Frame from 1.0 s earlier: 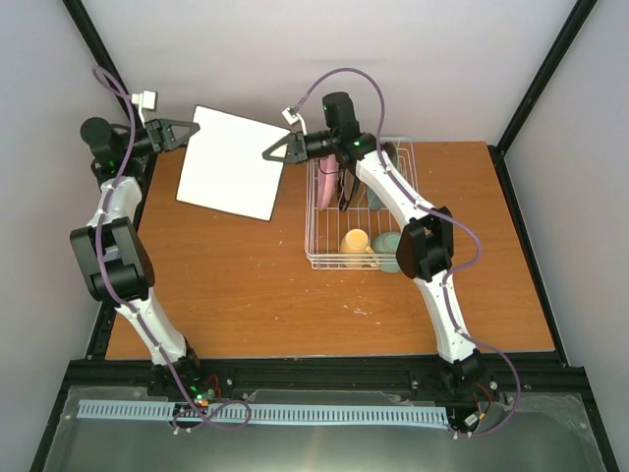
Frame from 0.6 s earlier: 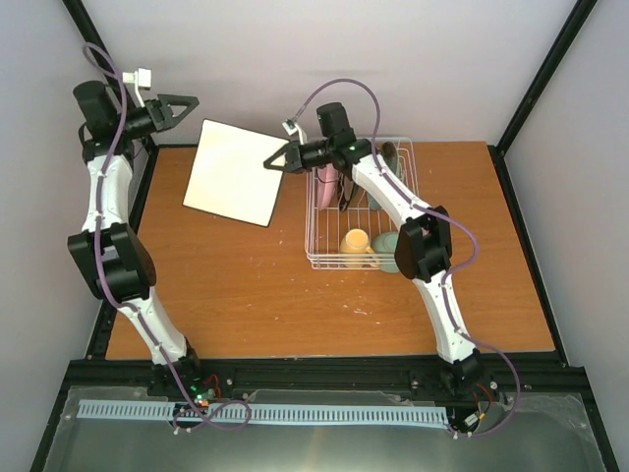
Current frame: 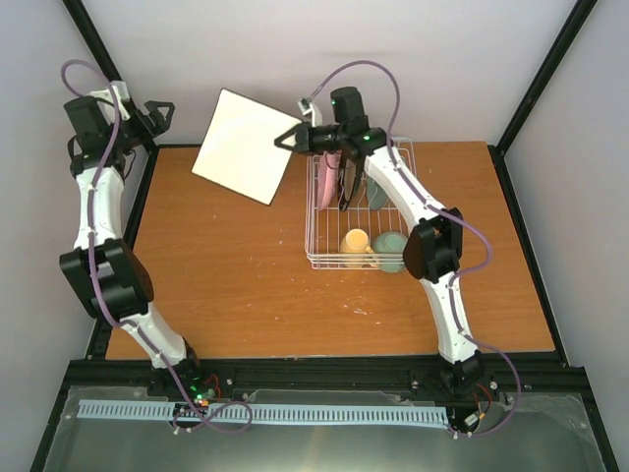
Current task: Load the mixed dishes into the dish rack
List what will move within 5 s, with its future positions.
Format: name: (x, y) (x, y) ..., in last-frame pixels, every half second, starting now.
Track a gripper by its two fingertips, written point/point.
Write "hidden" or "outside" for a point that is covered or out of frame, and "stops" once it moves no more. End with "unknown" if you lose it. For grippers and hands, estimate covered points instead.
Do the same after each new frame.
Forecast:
white square plate with dark rim: (248, 146) (319, 88) (394, 107) (450, 118) (434, 134) (421, 149) (411, 156) (405, 162) (404, 165) (409, 169) (409, 169)
robot's left gripper: (149, 118)/(173, 106) (121, 131)/(151, 115) (130, 139)/(158, 123) (132, 138)/(159, 122) (132, 139)/(159, 124) (128, 139)/(156, 123) (122, 140)/(152, 125) (119, 143)/(150, 127) (120, 145)/(151, 129) (123, 148)/(153, 132) (127, 145)/(157, 129)
robot's right gripper: (277, 141)/(278, 142) (350, 95)/(352, 95) (416, 114)/(418, 115) (461, 131)/(464, 132) (447, 143)/(450, 143) (432, 155)/(435, 155) (420, 159)/(422, 159) (413, 163)/(415, 163) (409, 169)/(416, 170) (407, 168)/(424, 171) (424, 137)/(449, 144)

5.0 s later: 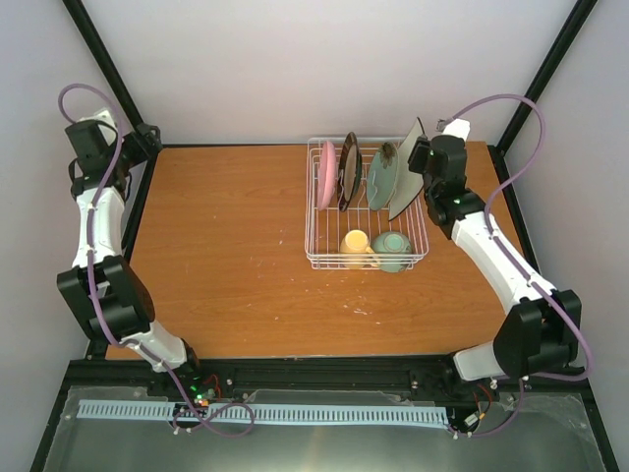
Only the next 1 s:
robot's left gripper: (128, 145)/(157, 129) (153, 145)/(183, 133) (168, 145)/(198, 134)
robot's right gripper: (423, 137)/(448, 144) (429, 161)/(453, 167) (451, 163)/(477, 170)

